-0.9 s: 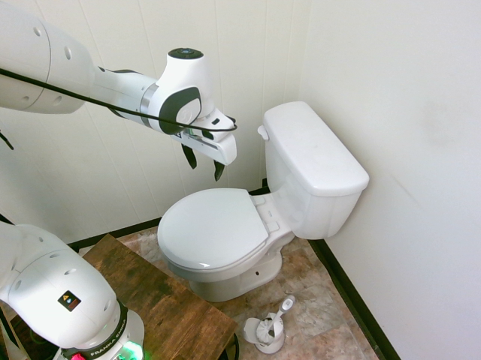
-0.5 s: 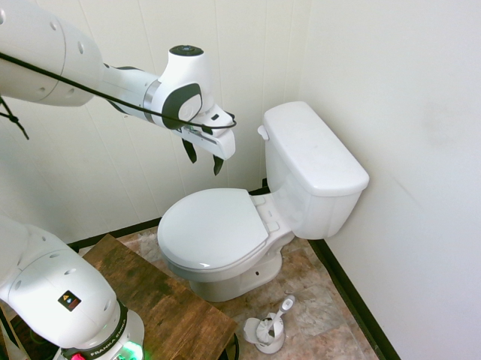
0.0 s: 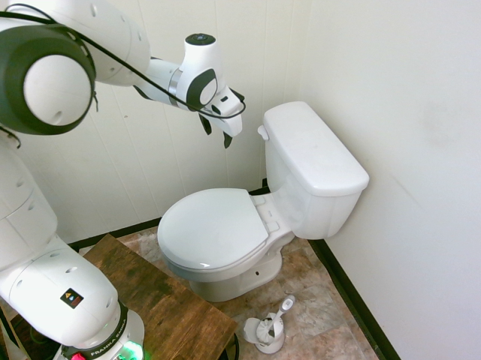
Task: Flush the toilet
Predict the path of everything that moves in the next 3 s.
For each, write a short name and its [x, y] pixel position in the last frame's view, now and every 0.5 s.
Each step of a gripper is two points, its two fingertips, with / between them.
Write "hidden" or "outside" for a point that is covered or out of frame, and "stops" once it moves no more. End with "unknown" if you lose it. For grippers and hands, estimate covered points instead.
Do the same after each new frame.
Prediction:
robot gripper: [208, 135]/[226, 148] [228, 124]/[243, 137] [246, 123]/[255, 132] [255, 124]/[259, 128] [258, 127]/[261, 130] [260, 131]/[262, 132] [261, 133]/[262, 134]

